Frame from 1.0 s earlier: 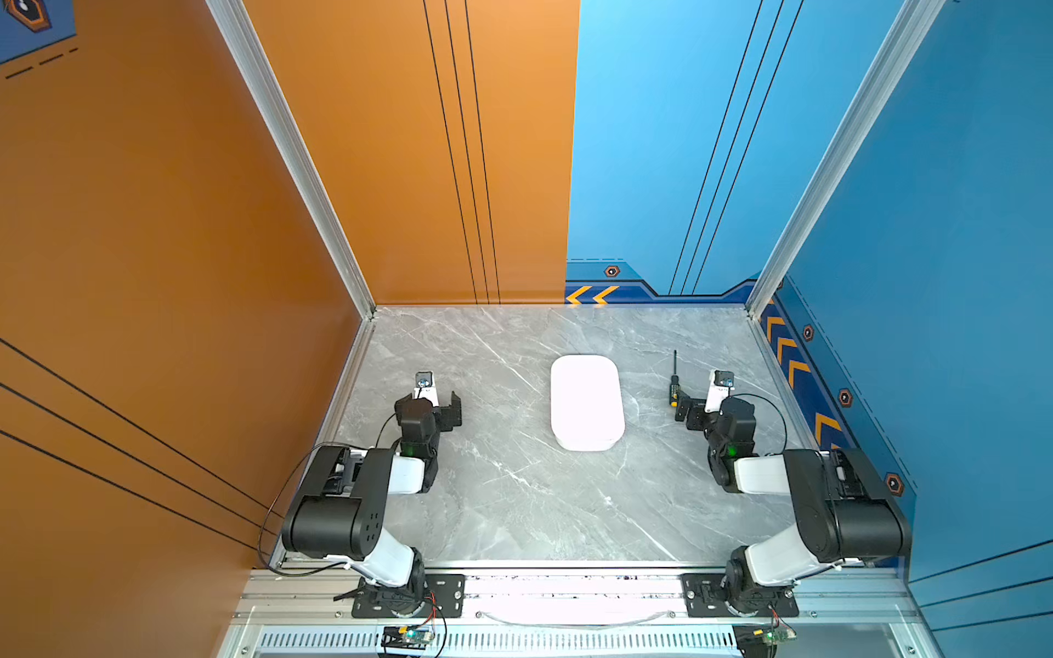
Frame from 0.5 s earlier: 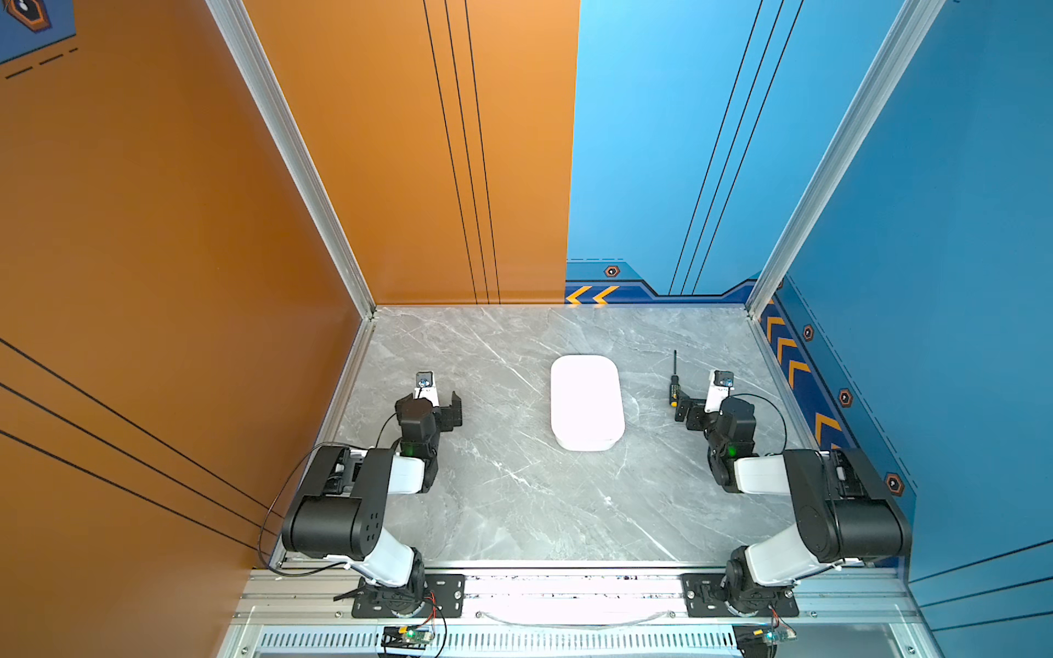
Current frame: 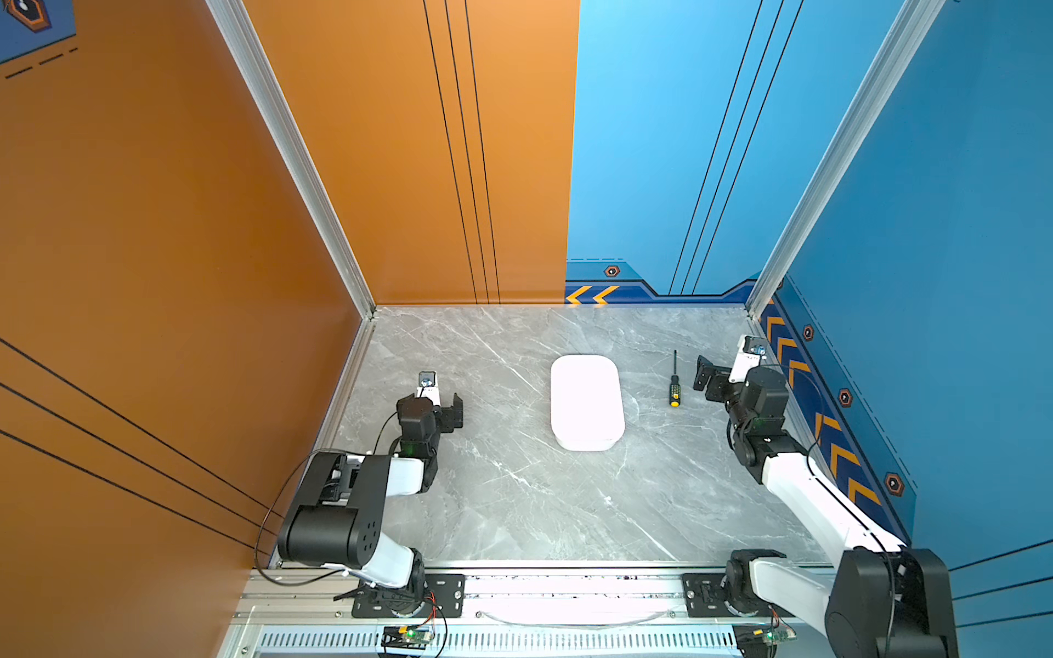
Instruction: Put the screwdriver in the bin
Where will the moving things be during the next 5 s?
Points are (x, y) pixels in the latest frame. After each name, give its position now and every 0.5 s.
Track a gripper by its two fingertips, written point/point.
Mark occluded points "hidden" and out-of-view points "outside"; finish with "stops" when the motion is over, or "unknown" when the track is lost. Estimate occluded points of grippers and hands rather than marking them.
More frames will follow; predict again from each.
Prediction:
black and yellow screwdriver: (675, 382) (675, 382) (675, 382) (675, 382) (675, 382) (675, 382) (675, 381) (671, 376) (651, 363) (609, 380) (593, 394)
left gripper: (456, 393)/(413, 393) (495, 360)/(462, 355) (533, 388)/(510, 380) (545, 393)/(522, 385) (550, 392)/(526, 383) (555, 395)/(531, 387) (555, 395)/(531, 387) (554, 395)/(531, 387) (553, 395)/(530, 387) stops
right gripper: (699, 357)/(737, 360) (686, 347)/(717, 345) (661, 382)/(689, 383) (652, 383)/(689, 387) (658, 388)/(688, 390) (663, 392)/(684, 392) (667, 391)/(682, 391) (663, 388)/(678, 387) (645, 380)/(659, 378) (604, 401)/(618, 398) (588, 413)/(603, 410)

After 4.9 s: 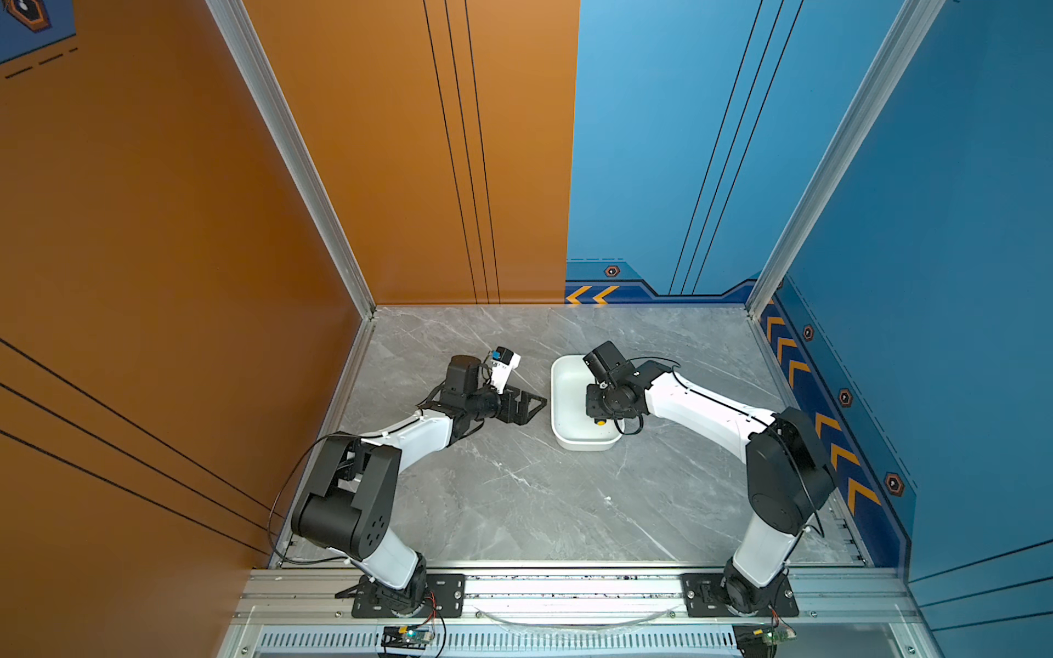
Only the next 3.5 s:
left gripper: (548, 400)/(525, 390) (543, 400)/(520, 390) (540, 400)/(517, 390) (540, 400)/(517, 390) (508, 387)/(480, 379) (473, 386)/(440, 379) (462, 388)/(425, 384) (463, 393)/(424, 390)
right gripper: (591, 411)/(605, 408) (581, 419)/(596, 416) (578, 422)/(594, 420) (574, 424)/(598, 422) (595, 388)/(620, 383) (674, 392)/(704, 388) (680, 397)/(716, 395) (676, 392)/(715, 391)

